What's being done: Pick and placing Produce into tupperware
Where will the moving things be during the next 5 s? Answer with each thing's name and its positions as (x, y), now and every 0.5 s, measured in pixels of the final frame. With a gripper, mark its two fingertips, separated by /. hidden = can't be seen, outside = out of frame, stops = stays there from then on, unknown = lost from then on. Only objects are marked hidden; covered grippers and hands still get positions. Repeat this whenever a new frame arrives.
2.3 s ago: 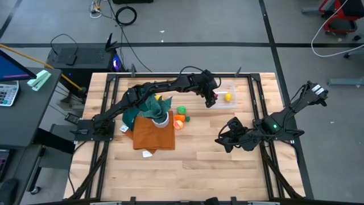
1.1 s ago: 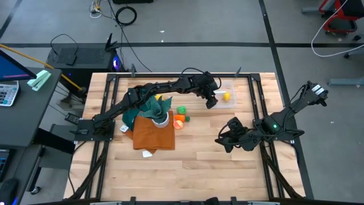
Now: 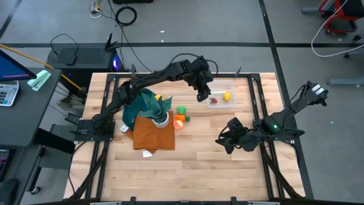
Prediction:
robot's left gripper: (210, 91)/(210, 94) (191, 94)/(191, 96) (176, 75)/(178, 77) (157, 69)/(163, 71) (153, 87)/(164, 89) (155, 93)/(168, 96) (152, 91)/(165, 95) (153, 91)/(166, 91) (156, 91)/(169, 89) (153, 96)/(166, 93) (154, 99)/(167, 96)
robot's right gripper: (216, 141)/(220, 136) (216, 140)/(220, 135) (215, 137)/(219, 132) (215, 133)/(219, 127) stops

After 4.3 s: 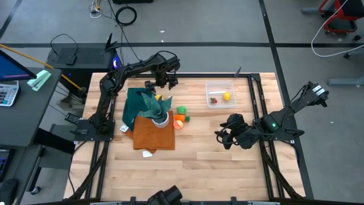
yellow toy lemon: (158, 98) (158, 98) (158, 98) (158, 98) (158, 98) (159, 98) (161, 98) (164, 97) (166, 93) (174, 79) (188, 73)
robot's left gripper: (156, 93)/(169, 90) (153, 99)/(166, 97) (154, 98)/(167, 95) (154, 99)/(166, 96) (155, 99)/(167, 96) (155, 101)/(168, 98) (156, 100)/(167, 98) (158, 99)/(165, 98) (163, 93)/(170, 92) (171, 79)/(178, 78) (187, 73)/(193, 73)

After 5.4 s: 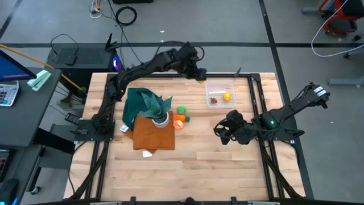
red toy strawberry: (213, 101) (213, 101) (213, 101) (213, 101) (213, 101) (213, 101) (213, 101) (213, 101) (213, 101) (214, 102) (220, 103)
yellow toy lemon: (200, 79) (208, 87) (212, 81) (215, 84) (216, 85) (215, 86) (214, 89) (213, 91) (212, 94) (212, 96) (211, 98)
robot's left gripper: (200, 79)/(206, 80) (208, 86)/(213, 88) (212, 81)/(216, 82) (217, 83)/(220, 84) (217, 85)/(221, 87) (219, 84)/(221, 89) (219, 84)/(221, 90) (218, 83)/(219, 90) (214, 94)/(215, 100) (214, 93)/(216, 101) (217, 88)/(219, 96)

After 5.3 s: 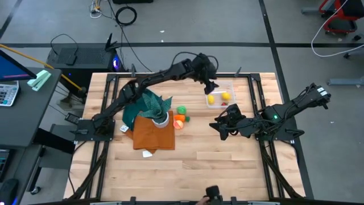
robot's left gripper: (216, 79)/(219, 86) (216, 56)/(218, 57) (221, 28)/(221, 28) (205, 15)/(205, 16) (176, 35)/(176, 35) (156, 52)/(156, 52) (150, 59)/(150, 59) (152, 65)/(152, 65) (151, 68)/(151, 68) (150, 68)/(150, 69) (149, 69)/(149, 69)
robot's right gripper: (210, 124)/(214, 120) (210, 124)/(215, 119) (212, 123)/(216, 118) (212, 124)/(216, 119) (212, 125)/(216, 120) (208, 120)/(212, 114) (196, 119)/(199, 113) (192, 120)/(194, 112) (188, 122)/(189, 114) stops

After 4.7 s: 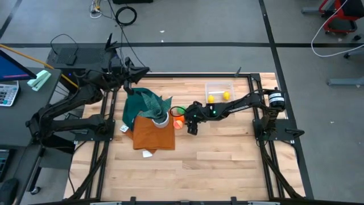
orange toy carrot: (181, 118) (181, 118) (181, 118) (181, 118) (181, 118) (180, 118) (182, 118) (188, 115) (200, 103) (210, 91) (213, 92)
robot's right gripper: (185, 123)/(187, 116) (185, 122)/(187, 115) (185, 123)/(187, 115) (185, 123)/(186, 116) (185, 122)/(186, 118) (185, 121)/(186, 119) (187, 122)/(188, 119) (193, 120)/(194, 117) (204, 107)/(206, 105) (217, 93)/(220, 91) (218, 97)/(221, 96)

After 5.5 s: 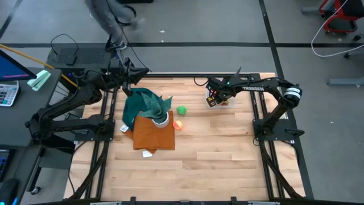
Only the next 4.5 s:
robot's right gripper: (218, 99)/(221, 98) (216, 100)/(220, 98) (216, 97)/(221, 94) (205, 102)/(207, 97) (190, 108)/(193, 100) (184, 112)/(188, 101) (181, 111)/(186, 101) (180, 113)/(185, 104) stops

